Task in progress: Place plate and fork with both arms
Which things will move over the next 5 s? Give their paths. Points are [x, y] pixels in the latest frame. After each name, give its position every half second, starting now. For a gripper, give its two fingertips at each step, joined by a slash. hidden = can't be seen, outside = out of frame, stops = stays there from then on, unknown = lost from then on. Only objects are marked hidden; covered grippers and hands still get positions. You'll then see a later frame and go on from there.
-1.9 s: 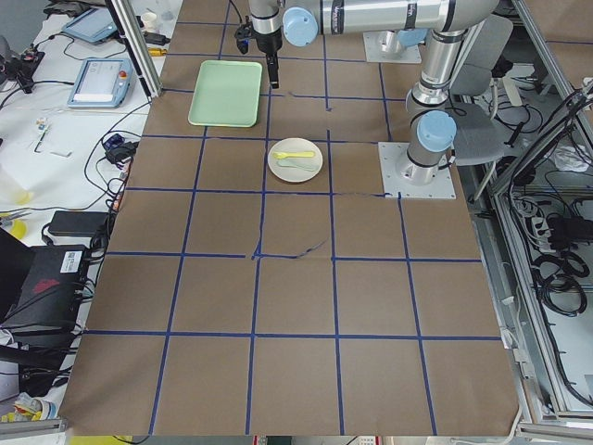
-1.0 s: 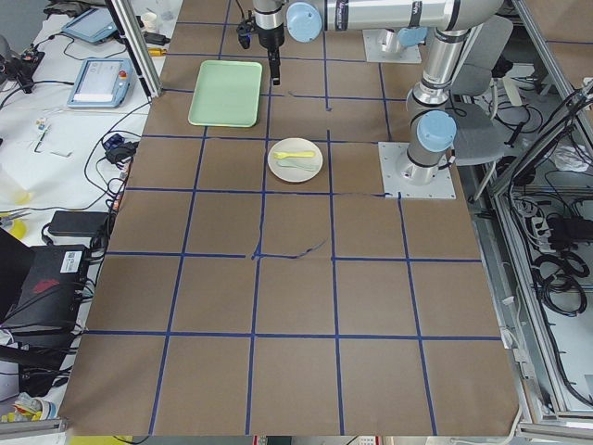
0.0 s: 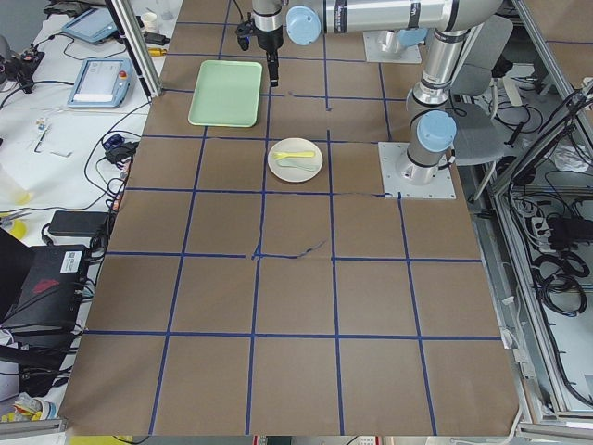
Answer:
robot's left gripper: [275, 87]/[273, 69] [275, 86]/[273, 68] [276, 83]/[274, 65] [276, 85]/[275, 67] [275, 89]/[273, 71] [272, 117]/[269, 98] [279, 160]/[277, 138] [284, 182]/[284, 166] [287, 187]/[289, 172] [289, 188]/[291, 175] [293, 182]/[293, 180]

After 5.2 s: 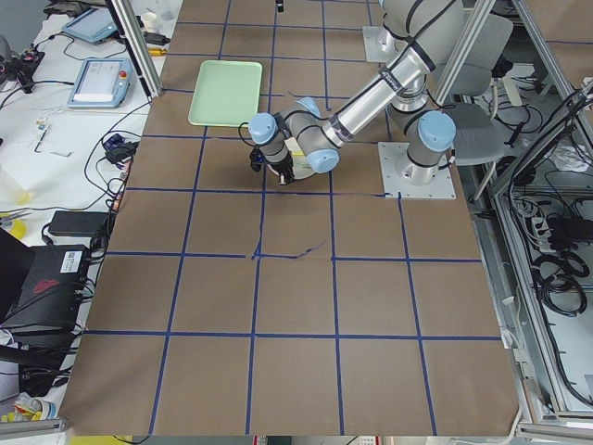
white round plate: [295, 159] [290, 157] [276, 142] hidden hidden [225, 88] stops
yellow plastic fork: [294, 155] [289, 153] [275, 138] hidden hidden hidden hidden hidden hidden hidden [225, 87]
pale green spoon: [296, 165] [291, 163] [278, 147] hidden hidden hidden hidden hidden hidden hidden [229, 94]
robot's left gripper: [292, 181]/[292, 179] [287, 180]/[287, 179] [275, 170]/[275, 169] [246, 128]/[246, 127] [228, 111]/[228, 110] [224, 106]/[224, 105] [226, 106]/[226, 105] [225, 107]/[226, 104] [222, 109]/[223, 101] [220, 111]/[222, 92] [246, 102]/[248, 85]
robot's right gripper: [280, 12]/outside [280, 12]/outside [280, 12]/outside [280, 12]/outside [281, 12]/outside [282, 14]/[282, 1] [282, 14]/[282, 1] [282, 15]/[282, 1] [282, 15]/[282, 2] [273, 16]/[274, 3] [265, 21]/[266, 8]

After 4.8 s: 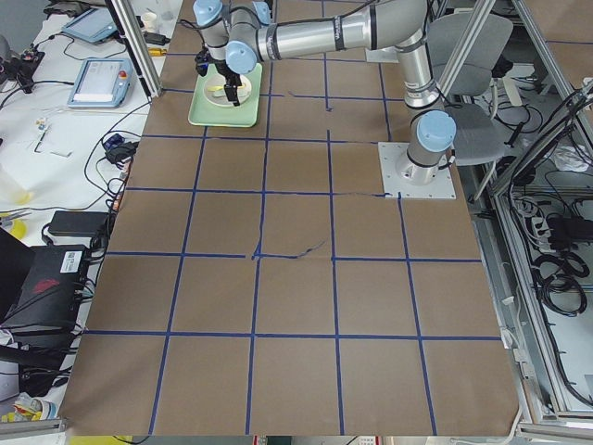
robot's left gripper: [237, 106]/[239, 87] [260, 91]/[261, 75] [275, 86]/[274, 68] [277, 87]/[276, 68] [276, 88]/[274, 70] [273, 96]/[271, 78] stops
robot's right gripper: [269, 19]/[270, 6] [255, 26]/[256, 13] [250, 35]/[249, 23] [241, 52]/[239, 41] [229, 66]/[228, 58] [226, 75]/[225, 68] [228, 82]/[227, 76] [230, 87]/[228, 81] stops

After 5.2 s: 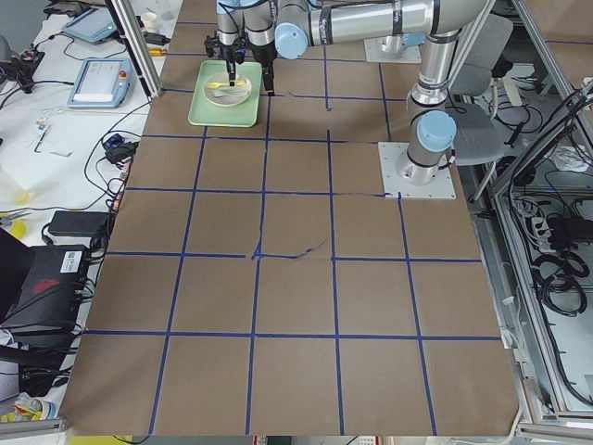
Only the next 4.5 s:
yellow plastic fork: [225, 84] [222, 70] [219, 58] [222, 64] [226, 70] stops
robot's left gripper: [272, 96]/[271, 78] [272, 96]/[271, 78] [270, 98]/[269, 80] [271, 102]/[270, 84] [270, 104]/[269, 86] [271, 97]/[270, 79] [276, 86]/[275, 68] [276, 84]/[276, 66] [267, 80]/[267, 62] [267, 80]/[267, 62]
robot's right gripper: [231, 85]/[230, 83] [227, 71]/[227, 68] [225, 60]/[225, 58] [229, 66]/[229, 64] [231, 69]/[231, 66] [236, 56]/[237, 44] [257, 18]/[257, 5] outside outside outside

